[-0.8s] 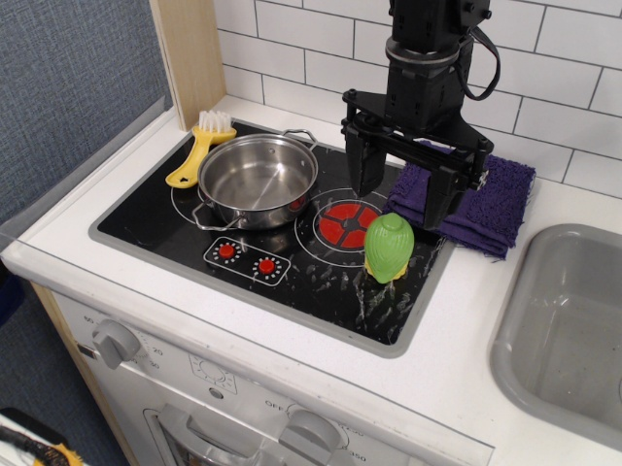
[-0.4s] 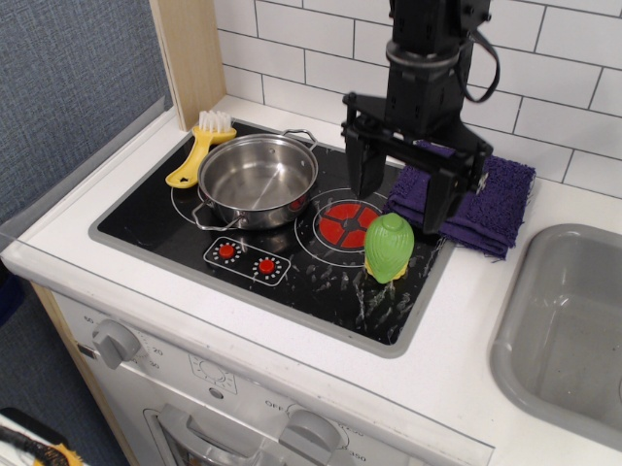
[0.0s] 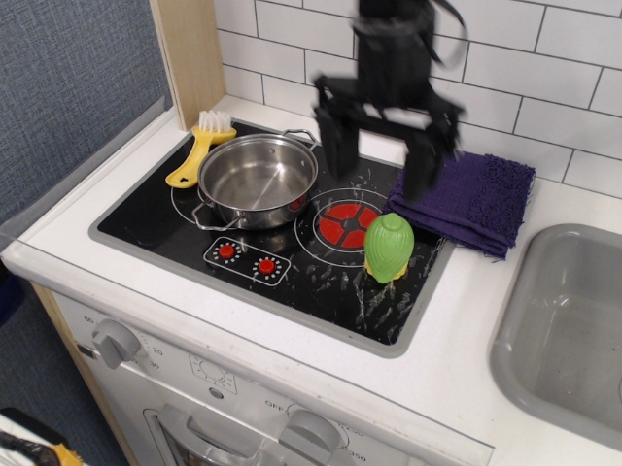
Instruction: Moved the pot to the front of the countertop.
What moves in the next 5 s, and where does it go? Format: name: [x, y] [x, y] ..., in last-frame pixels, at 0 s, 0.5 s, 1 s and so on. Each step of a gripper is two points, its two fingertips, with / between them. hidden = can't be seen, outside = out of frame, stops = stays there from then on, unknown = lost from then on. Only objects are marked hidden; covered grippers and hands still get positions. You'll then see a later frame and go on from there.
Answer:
silver metal pot: [258, 182] [258, 182] [258, 182] [258, 182] [221, 169] [176, 154] [118, 183] [104, 212] [117, 217] [128, 218] [134, 218]
black robot gripper: [340, 176]/[412, 200] [293, 162]/[359, 176] [283, 188]/[347, 210] [293, 206]/[332, 220] [263, 187]/[287, 197] [222, 163]/[237, 172] [163, 194]/[180, 203] [149, 226]/[167, 235] [162, 234]/[190, 245] [171, 222]/[220, 235] [174, 208]/[240, 222]

